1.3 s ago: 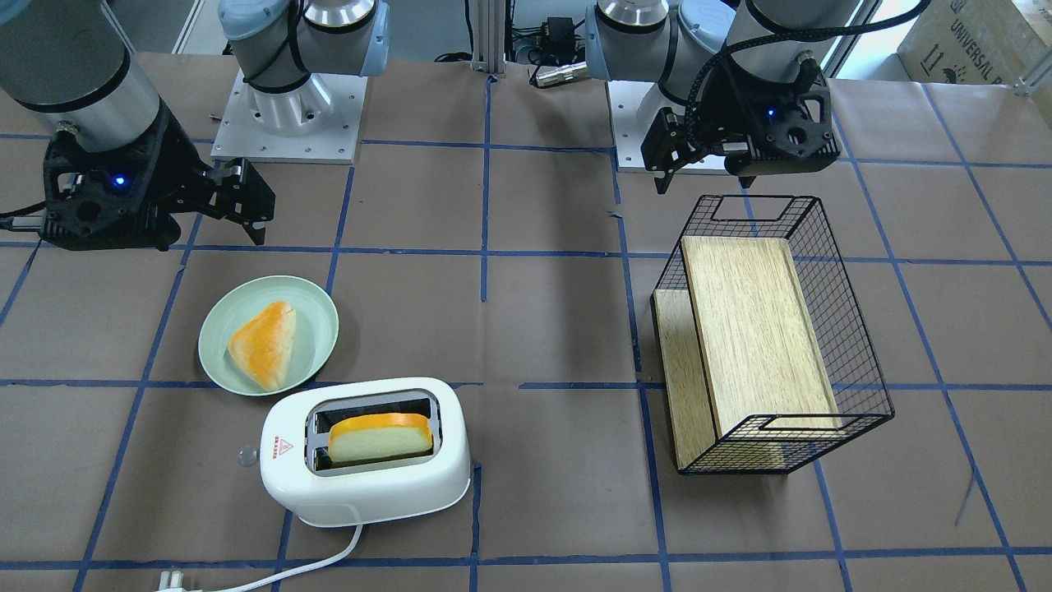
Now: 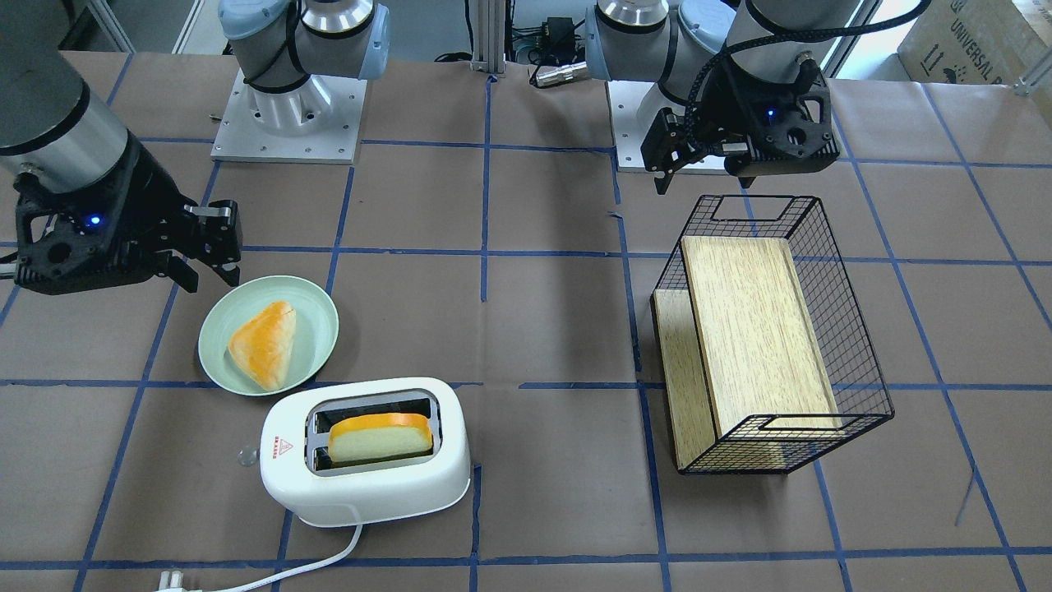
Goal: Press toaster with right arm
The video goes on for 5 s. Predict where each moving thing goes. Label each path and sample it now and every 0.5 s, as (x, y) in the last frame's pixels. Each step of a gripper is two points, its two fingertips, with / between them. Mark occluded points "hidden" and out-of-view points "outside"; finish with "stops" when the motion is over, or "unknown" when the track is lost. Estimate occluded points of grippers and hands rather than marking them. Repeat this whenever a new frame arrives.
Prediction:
left gripper: (235, 286)/(192, 291) (196, 358)/(185, 364) (205, 403)/(200, 411) (222, 445)/(219, 453) (230, 450)/(227, 458) (244, 452)/(241, 460) (252, 453)/(249, 461) (256, 453)/(253, 461) (260, 454)/(256, 462) (256, 450)/(243, 459) (246, 445)/(218, 454)

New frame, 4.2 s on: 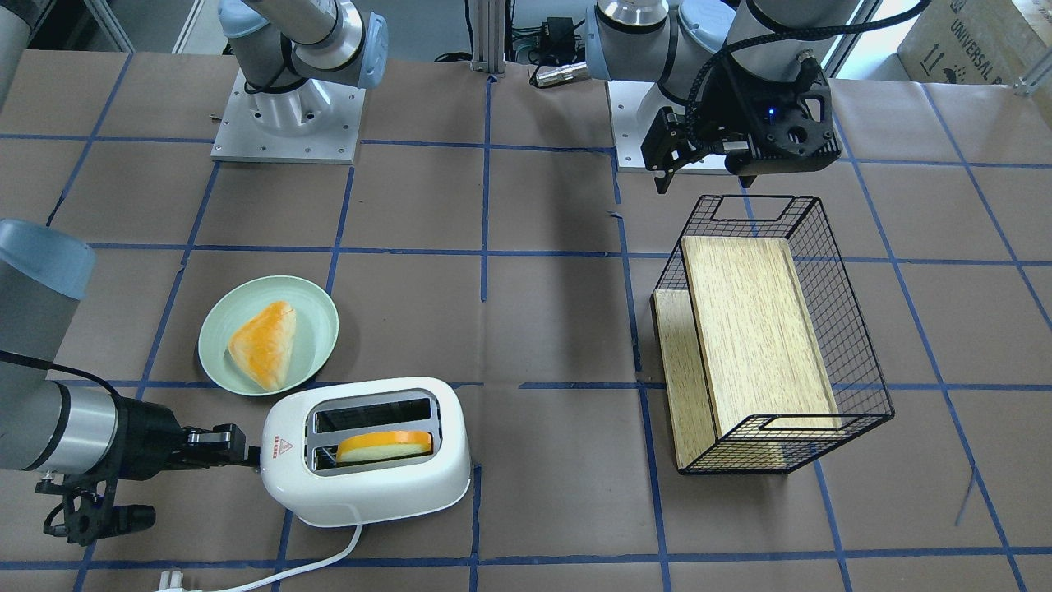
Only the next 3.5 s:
left gripper: (261, 454)/(258, 462) (251, 448)/(233, 457) (241, 442)/(208, 452) (231, 435)/(179, 447) (222, 412)/(142, 436) (242, 282)/(150, 304) (258, 202)/(158, 220) (266, 200)/(168, 215)

